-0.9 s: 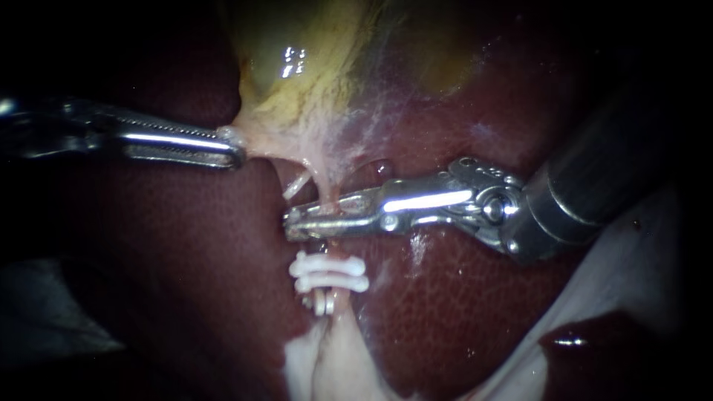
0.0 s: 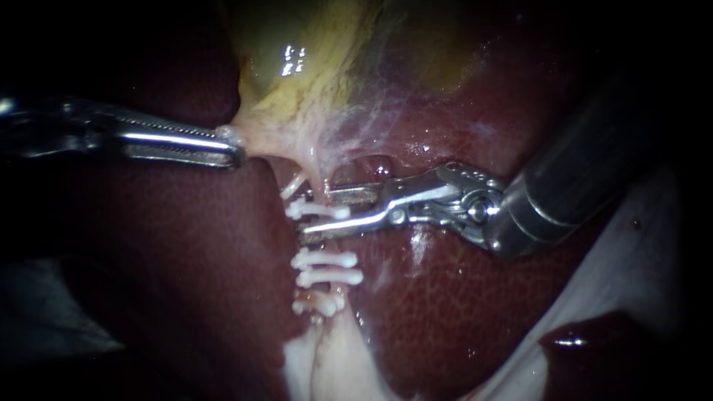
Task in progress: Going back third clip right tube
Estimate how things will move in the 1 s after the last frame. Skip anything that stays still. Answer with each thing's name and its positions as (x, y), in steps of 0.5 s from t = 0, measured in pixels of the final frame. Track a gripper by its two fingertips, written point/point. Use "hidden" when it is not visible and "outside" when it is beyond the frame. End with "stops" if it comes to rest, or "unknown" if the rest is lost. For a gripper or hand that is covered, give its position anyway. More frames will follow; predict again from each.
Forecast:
right gripper: (300, 235)/(303, 196) (335, 243)/(335, 194) (424, 250)/(424, 180)

